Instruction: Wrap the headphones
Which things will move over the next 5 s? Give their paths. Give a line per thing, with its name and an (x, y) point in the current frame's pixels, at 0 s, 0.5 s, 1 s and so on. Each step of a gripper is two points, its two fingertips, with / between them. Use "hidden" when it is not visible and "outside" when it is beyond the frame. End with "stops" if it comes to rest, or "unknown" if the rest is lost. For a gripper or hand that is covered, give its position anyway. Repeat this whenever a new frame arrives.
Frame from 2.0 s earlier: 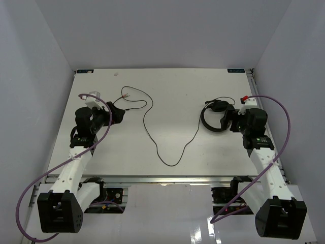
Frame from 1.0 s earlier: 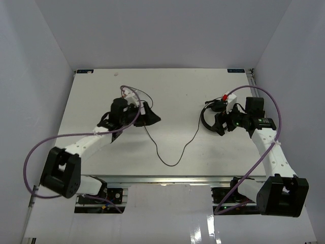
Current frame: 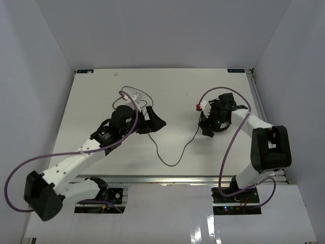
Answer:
black headphones: (217, 115) (207, 117) (182, 122) (179, 123) (179, 123) (179, 123) (179, 125) (183, 114) (184, 111) (186, 113) (188, 107)
black headphone cable: (158, 122) (157, 123) (152, 126) stops
robot's left gripper: (152, 125)/(165, 123) (135, 130)/(149, 128) (133, 134)/(147, 131) (131, 134)/(145, 131) (131, 138)/(144, 134) (131, 138)/(144, 134) (130, 139)/(143, 134) (129, 141)/(141, 136) (129, 143)/(142, 138) (137, 144)/(150, 141) (150, 141)/(163, 144)
robot's right gripper: (203, 134)/(209, 121) (205, 131)/(205, 129) (192, 138)/(189, 135) (191, 120)/(192, 103) (190, 129)/(204, 127) (189, 126)/(200, 127) (193, 132)/(195, 132) (199, 110)/(202, 110) (195, 113)/(202, 111) (199, 112)/(200, 112) (203, 103)/(204, 103)

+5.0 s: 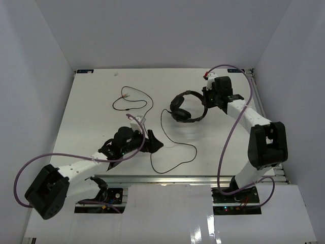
black headphones: (188, 107) (191, 104) (192, 102) (193, 97) (193, 87) (195, 81) (198, 76) (197, 78) (195, 83) (193, 85) (192, 86)
black headphone cable: (153, 128) (153, 127) (152, 126) (151, 124) (150, 119) (149, 116) (154, 115) (161, 114) (161, 114) (155, 112) (158, 113)
robot's left gripper: (151, 141)/(163, 144) (165, 128)/(176, 132) (162, 130)/(172, 136) (174, 131)/(180, 135) (183, 134)/(189, 137) (182, 134)/(186, 136) (194, 151)/(195, 152) (215, 139)/(216, 140) (221, 134)/(222, 135) (196, 116)/(197, 117) (204, 130)/(205, 130)
robot's right gripper: (203, 103)/(204, 102) (204, 99)/(205, 98) (206, 96)/(207, 96) (209, 94)/(210, 94) (208, 84)/(209, 84) (208, 81)/(209, 81) (215, 79)/(216, 79) (214, 82)/(215, 82) (217, 80)/(218, 80) (212, 81)/(214, 80) (213, 81)/(214, 81)

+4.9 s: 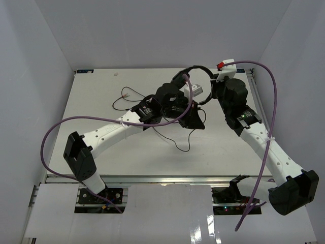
black headphones: (192, 86) (191, 87) (190, 96) (188, 105) (188, 114) (188, 116) (187, 112) (185, 108) (186, 104) (187, 102) (188, 101)
black headphone cable: (157, 113) (158, 116) (156, 111) (154, 107) (156, 108) (155, 123) (154, 124) (153, 123) (154, 124) (156, 125) (159, 126)
robot's left gripper: (204, 126)/(205, 127) (204, 139)/(204, 140) (199, 109)/(200, 109) (186, 81)/(186, 81) (180, 80)/(182, 81) (165, 95)/(167, 96) (154, 128)/(161, 135) (166, 147)/(176, 158) (175, 146)/(186, 157) (190, 168)/(193, 175) (208, 165)/(208, 169)
robot's right gripper: (212, 81)/(214, 81) (211, 81)/(213, 81) (209, 89)/(210, 89) (208, 95)/(209, 94) (205, 102)/(206, 101) (203, 102)/(204, 101) (203, 99)/(204, 98) (201, 94)/(202, 93) stops

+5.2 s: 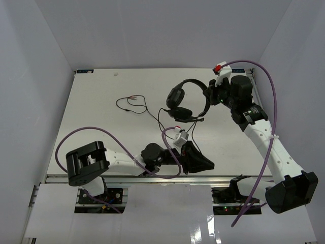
black headphones: (188, 101) (189, 109) (194, 116) (196, 126) (193, 132) (189, 129) (187, 120) (188, 106) (191, 86) (195, 76) (201, 68)
black headphone cable: (160, 127) (167, 122) (167, 125) (164, 123) (162, 121) (160, 123) (157, 122) (158, 117) (161, 111) (165, 110) (170, 110)
robot's left gripper: (214, 164)/(214, 167) (217, 116)/(217, 116) (193, 107)/(193, 108) (187, 84)/(188, 85) (167, 80)/(167, 80) (164, 102)/(165, 102) (165, 108)/(165, 108) (177, 113)/(177, 114) (182, 124)/(183, 126) (185, 131)/(186, 132) (197, 142)/(198, 144)
robot's right gripper: (204, 91)/(205, 91) (205, 99)/(206, 99) (210, 101)/(211, 100) (206, 109)/(207, 108) (200, 111)/(201, 110) (197, 110)/(198, 109) (198, 102)/(199, 101) (199, 91)/(200, 90) (208, 72)/(209, 72) (211, 68)/(212, 68) (220, 66)/(222, 66)

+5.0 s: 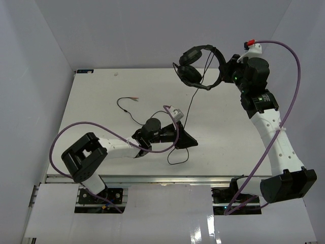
black headphones: (201, 68) (203, 83) (197, 98) (195, 107) (195, 109) (196, 106) (194, 104) (192, 108) (188, 114) (187, 110) (189, 94)
black headphone cable: (170, 110) (173, 112) (173, 113) (173, 114) (168, 112) (167, 111) (167, 106) (167, 105) (167, 106) (165, 108) (164, 103)
robot's left gripper: (197, 142)/(198, 144) (213, 145)/(214, 147) (228, 134)/(229, 137) (204, 107)/(204, 108) (190, 89)/(191, 90) (175, 94)/(175, 94) (183, 67)/(183, 67) (178, 59)/(178, 59) (174, 66)/(175, 67) (164, 90)/(164, 90) (167, 106)/(169, 107)
robot's right gripper: (220, 66)/(222, 66) (224, 81)/(226, 81) (213, 95)/(215, 95) (214, 99)/(215, 98) (214, 99)/(215, 99) (216, 95)/(218, 94) (214, 94)/(216, 94) (210, 96)/(212, 96) (203, 99)/(205, 98) (202, 95)/(203, 95) (206, 82)/(207, 81)

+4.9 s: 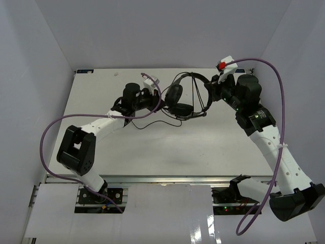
black headphones: (188, 97) (191, 84) (191, 80) (191, 78) (191, 79) (192, 82) (194, 81) (202, 80) (203, 82) (204, 88) (204, 90)
black headphone cable: (164, 104) (165, 100) (166, 97) (166, 96) (166, 97) (169, 103) (173, 109) (186, 112) (191, 114) (186, 111) (183, 109)
robot's left gripper: (166, 103)/(167, 104) (178, 115)/(180, 116) (171, 106)/(179, 113) (180, 91)/(191, 100) (191, 97)/(195, 100) (194, 136)/(194, 136) (203, 150)/(203, 150) (218, 145)/(218, 145) (231, 142)/(231, 142) (215, 113)/(215, 113) (203, 96)/(203, 96)
robot's right gripper: (205, 83)/(207, 83) (210, 75)/(211, 74) (210, 71)/(211, 71) (209, 69)/(211, 69) (208, 70)/(210, 70) (210, 73)/(211, 73) (213, 73)/(214, 72) (224, 73)/(225, 73) (224, 76)/(226, 76) (227, 83)/(228, 83) (227, 82)/(229, 82)

